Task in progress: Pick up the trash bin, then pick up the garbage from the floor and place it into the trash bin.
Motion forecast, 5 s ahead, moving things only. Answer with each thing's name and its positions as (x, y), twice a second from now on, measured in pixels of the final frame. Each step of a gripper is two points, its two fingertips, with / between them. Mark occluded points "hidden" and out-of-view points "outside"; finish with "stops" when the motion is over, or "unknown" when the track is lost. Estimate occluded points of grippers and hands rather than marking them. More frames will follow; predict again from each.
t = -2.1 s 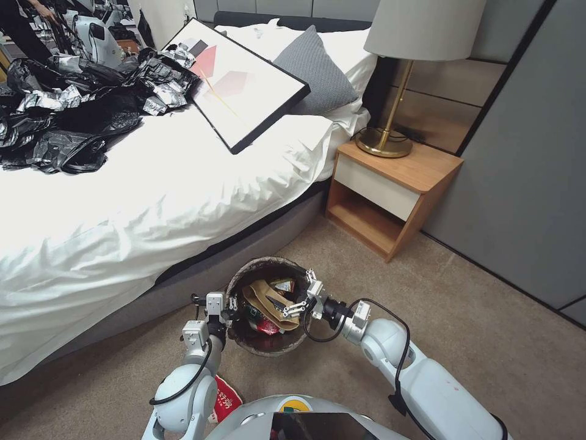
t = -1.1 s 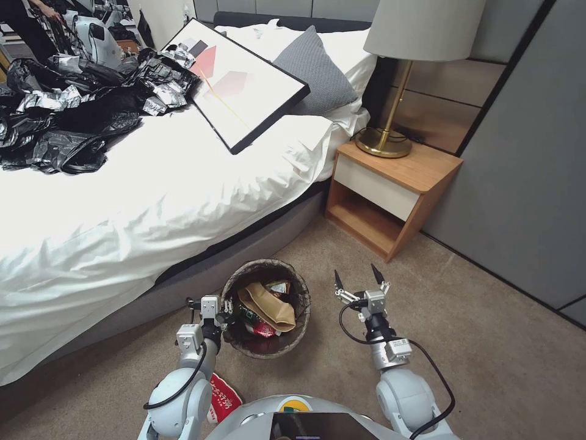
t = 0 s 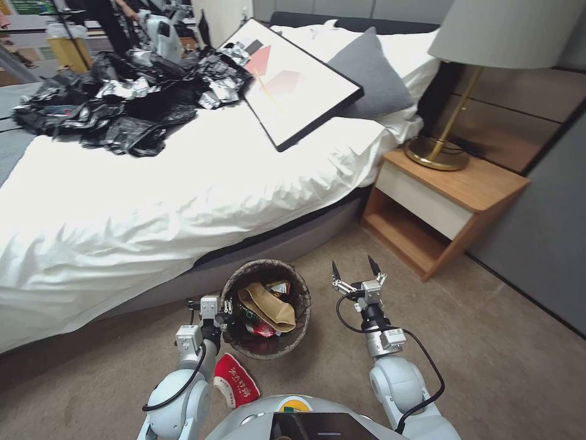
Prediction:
crushed red paper cup: (236, 381) (266, 372) (294, 368) (313, 370) (328, 373) (332, 366) (331, 355) stops
robot's right gripper: (367, 255)/(333, 261) (366, 254)/(332, 260) (365, 253)/(331, 259) (365, 253)/(331, 259) (364, 253)/(330, 259) (363, 253)/(330, 260) (362, 252)/(328, 259) (356, 255)/(324, 262) (348, 297)/(318, 302) (346, 334)/(317, 341) (339, 345)/(312, 352)

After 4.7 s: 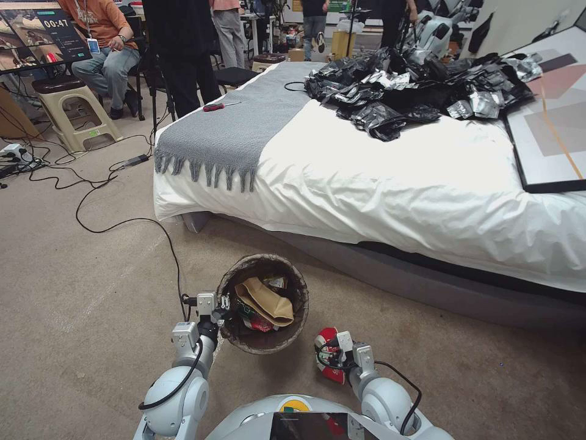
crushed red paper cup: (331, 355) (329, 353) (328, 350) (329, 345) (335, 322) (329, 255) (294, 249) (273, 275) (268, 291) (265, 316) (264, 326)
robot's right gripper: (343, 340)/(315, 347) (337, 346)/(309, 352) (330, 347)/(313, 351) (328, 345)/(322, 346) (334, 322)/(327, 323) (334, 235)/(326, 237) (280, 249)/(273, 257) (266, 282)/(260, 288) (271, 283)/(256, 298) (280, 281)/(254, 308) (283, 267)/(256, 298)

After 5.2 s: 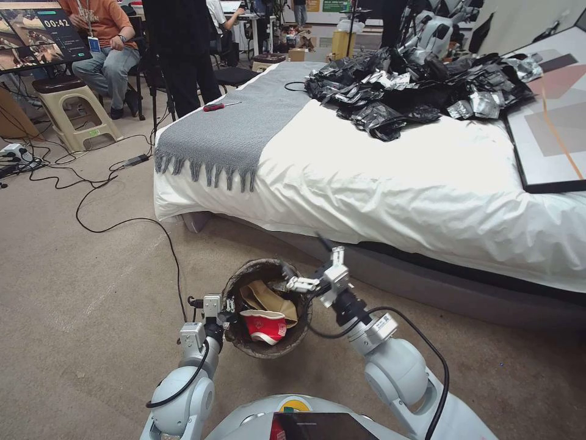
crushed red paper cup: (264, 326) (262, 324) (262, 324) (261, 323) (260, 323) (260, 323) (261, 323) (261, 323) (266, 326) (277, 334) (271, 336)
robot's left gripper: (235, 287)/(236, 287) (231, 287)/(232, 287) (231, 286)/(232, 286) (230, 284)/(231, 284) (230, 285)/(230, 285) (230, 284)/(231, 284) (230, 284)/(231, 284) (230, 285)/(231, 285) (233, 286)/(234, 286) (243, 299)/(243, 299) (237, 307)/(238, 307)
robot's right gripper: (312, 236)/(277, 260) (353, 256)/(316, 262) (354, 254)/(317, 259) (354, 253)/(317, 259) (357, 250)/(321, 256) stops

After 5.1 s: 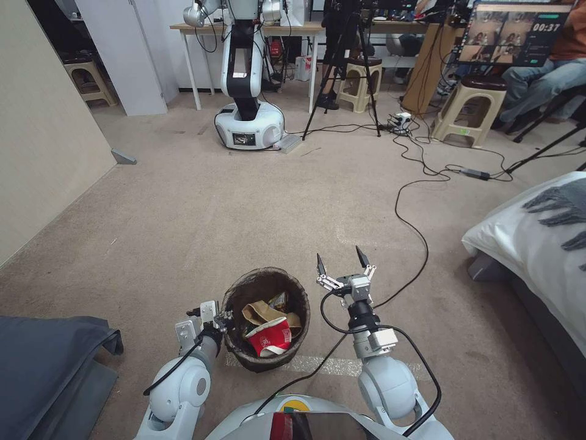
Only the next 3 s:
robot's left gripper: (236, 307)/(236, 307) (231, 308)/(238, 306) (224, 306)/(247, 298) (218, 292)/(248, 284) (205, 266)/(240, 265) (196, 267)/(233, 268) (193, 268)/(231, 268)
robot's right gripper: (354, 247)/(318, 255) (355, 248)/(318, 256) (355, 249)/(318, 257) (353, 249)/(316, 257) (358, 250)/(321, 258) (377, 258)/(339, 261) (379, 257)/(340, 260)

